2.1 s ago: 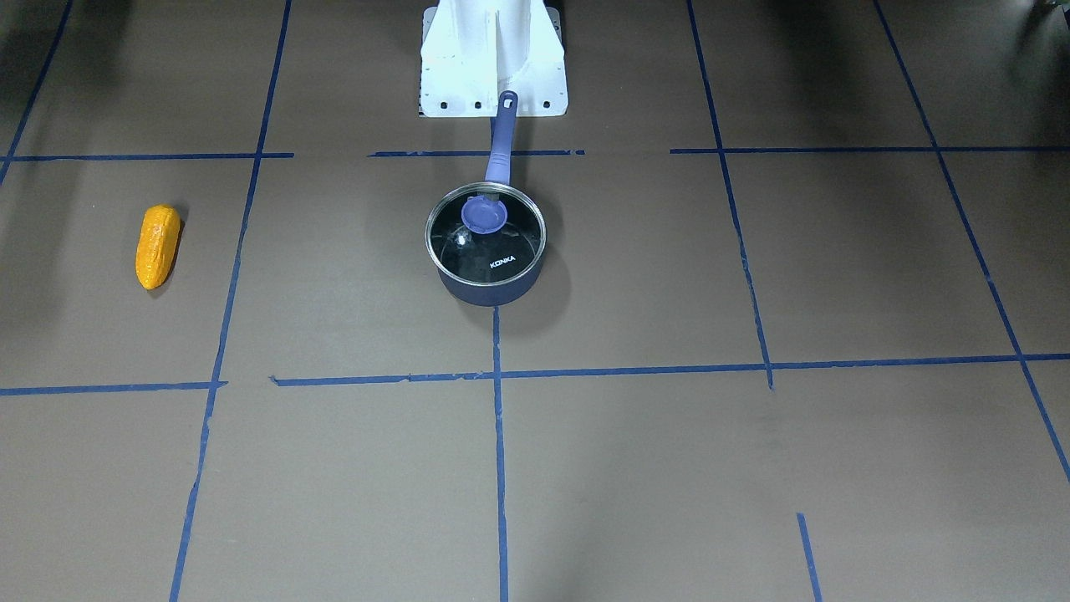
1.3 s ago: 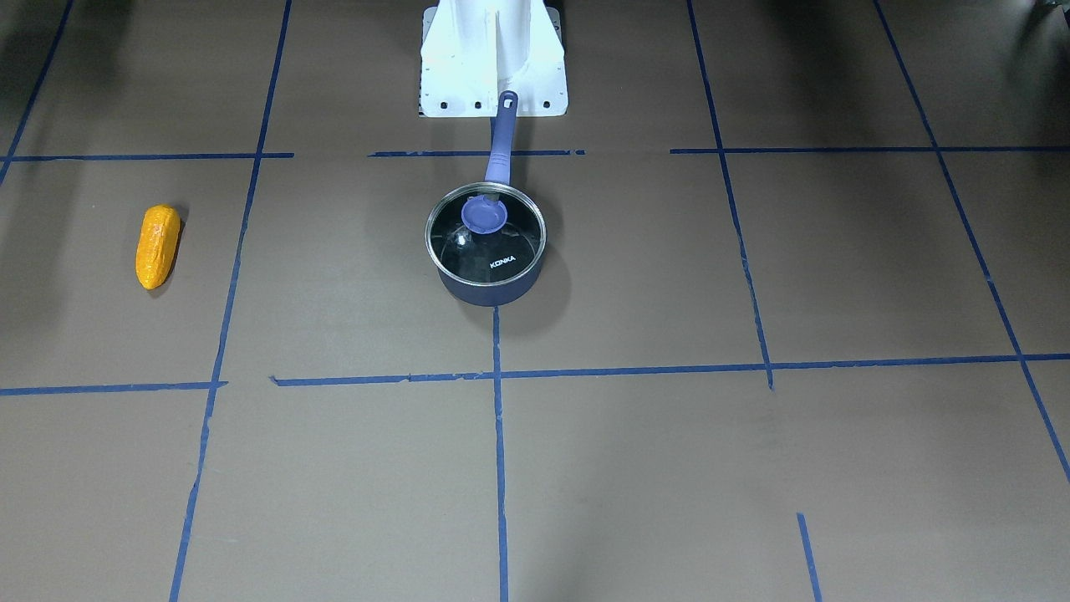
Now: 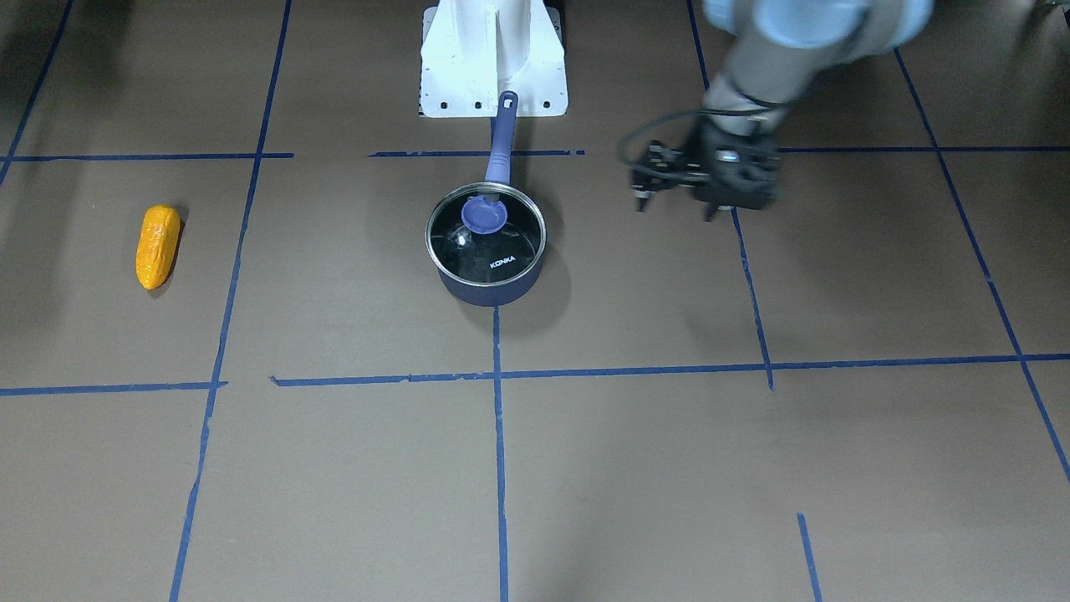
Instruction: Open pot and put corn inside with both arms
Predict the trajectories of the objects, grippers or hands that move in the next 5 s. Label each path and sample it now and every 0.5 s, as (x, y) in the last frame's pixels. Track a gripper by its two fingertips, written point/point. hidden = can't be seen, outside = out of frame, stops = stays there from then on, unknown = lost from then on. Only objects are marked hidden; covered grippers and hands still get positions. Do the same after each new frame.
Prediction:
glass lid with blue knob: (485, 232) (485, 232) (485, 232) (485, 232) (497, 230) (516, 227) (539, 227) (584, 244) (630, 261) (645, 268) (644, 268)
robot's left gripper: (707, 218)/(646, 209) (563, 215)/(500, 215) (512, 218)/(449, 220) (510, 227)/(448, 232) (511, 229)/(462, 233) (506, 214)/(464, 217) (577, 224)/(533, 225) (671, 250)/(629, 246) (666, 268)/(628, 263) (680, 263)/(624, 255) (824, 264)/(761, 248)

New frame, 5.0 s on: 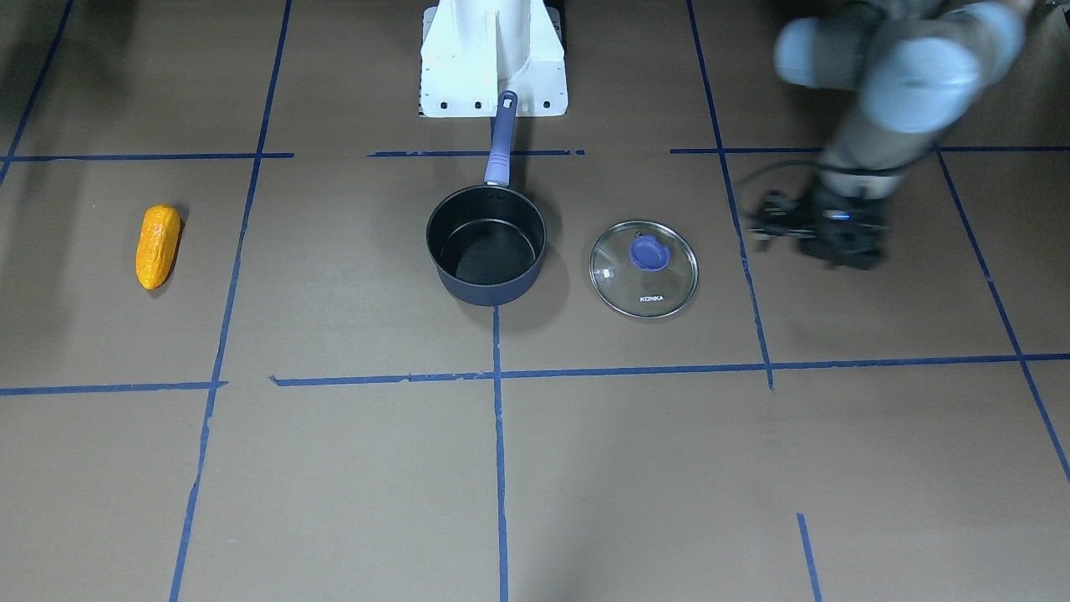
yellow corn cob: (157, 246) (157, 246) (157, 246) (157, 246) (157, 246) (165, 245) (174, 245) (220, 244) (342, 242) (464, 241) (481, 246)
robot's left gripper: (829, 264)/(766, 248) outside/(1044, 222) outside stops
robot's right gripper: outside outside outside (125, 250)/(62, 257) (175, 246)/(116, 253) (180, 249)/(131, 254) (180, 250)/(156, 253) (238, 254)/(214, 259) (411, 256)/(384, 258) (502, 243)/(476, 244) (497, 237)/(469, 239)

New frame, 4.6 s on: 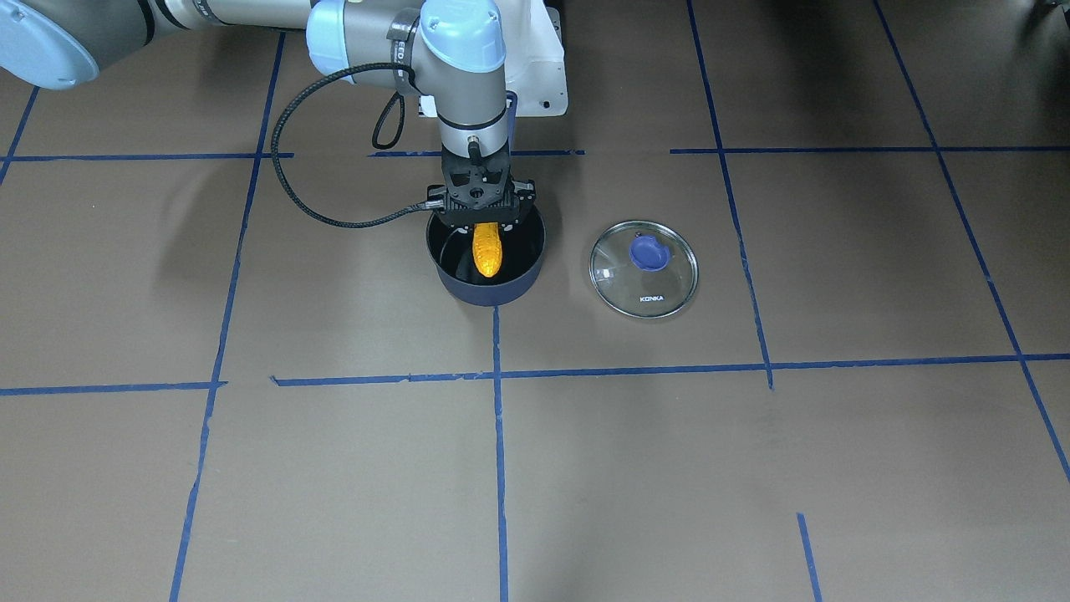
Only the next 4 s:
robot's right gripper: (502, 241)/(477, 243) (500, 236)/(466, 238) (486, 251)/(422, 256) (240, 333)/(163, 350) outside outside outside stops

